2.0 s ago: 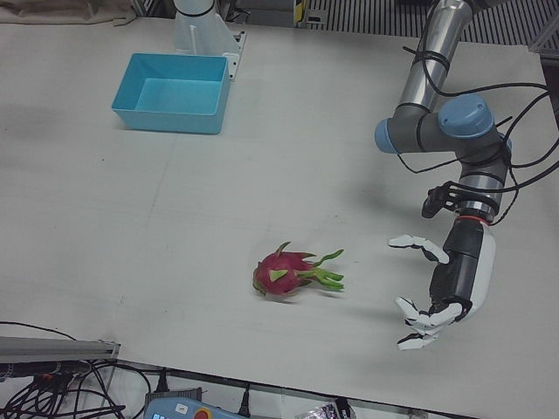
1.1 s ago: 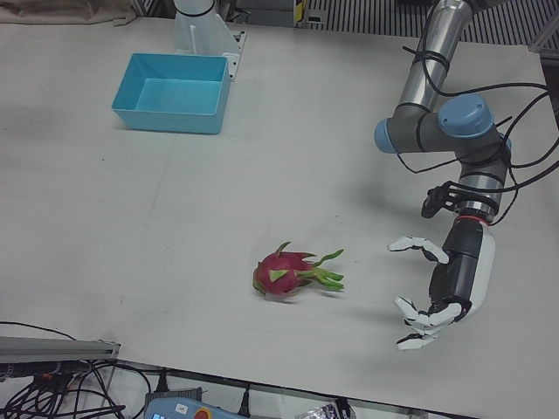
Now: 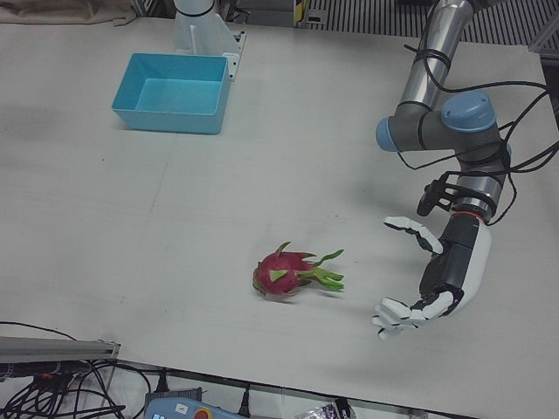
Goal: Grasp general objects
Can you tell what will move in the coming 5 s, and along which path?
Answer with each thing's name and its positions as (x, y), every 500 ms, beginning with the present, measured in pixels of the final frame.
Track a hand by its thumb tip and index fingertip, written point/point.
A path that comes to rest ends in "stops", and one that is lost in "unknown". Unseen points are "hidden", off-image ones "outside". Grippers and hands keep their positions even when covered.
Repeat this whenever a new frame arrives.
five-fingered robot hand: (385, 222)/(376, 307) (356, 176)/(346, 249) (328, 166)/(312, 234) (301, 180)/(275, 246) (273, 194)/(238, 258) (265, 210)/(226, 267) (268, 218)/(228, 269) (273, 222)/(231, 268) (275, 229)/(232, 276) (277, 238)/(234, 286) (281, 244)/(237, 294)

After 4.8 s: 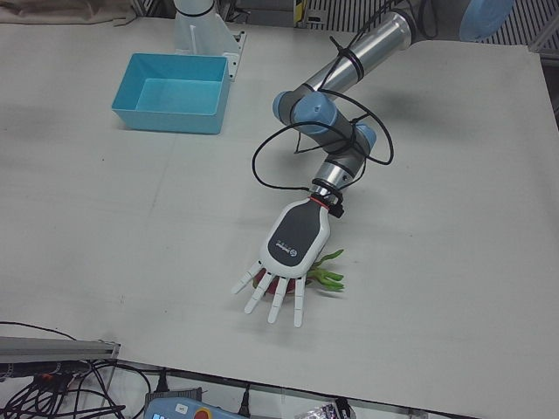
pink dragon fruit with green leaves: (292, 272) (292, 272) (292, 272) (295, 269) (298, 264) (302, 260) (261, 230) (220, 195) (203, 163) (186, 130) (187, 107)
five-fingered robot hand: (278, 242)/(234, 292) (284, 247)/(241, 297) (282, 251)/(253, 291) (280, 254)/(257, 287) (278, 257)/(259, 284) (276, 259)/(262, 282) (234, 230)/(213, 247) (192, 196)/(167, 209) (177, 163)/(157, 174) (162, 129)/(146, 140) (162, 106)/(150, 116)

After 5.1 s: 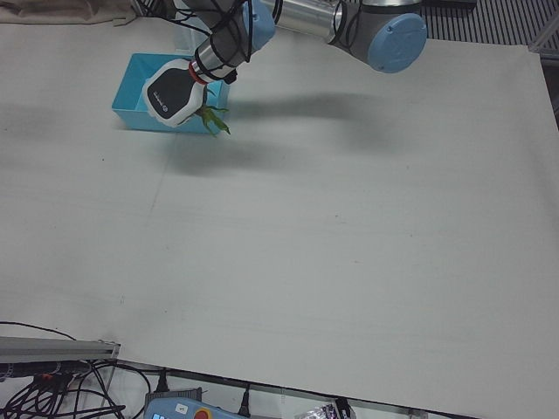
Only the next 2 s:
pink dragon fruit with green leaves: (187, 104) (186, 88) (183, 86) (180, 88) (177, 89)
five-fingered robot hand: (162, 103)/(150, 113) (161, 88)/(149, 96) (156, 77)/(139, 85) (150, 68)/(126, 76) (145, 61)/(117, 69)

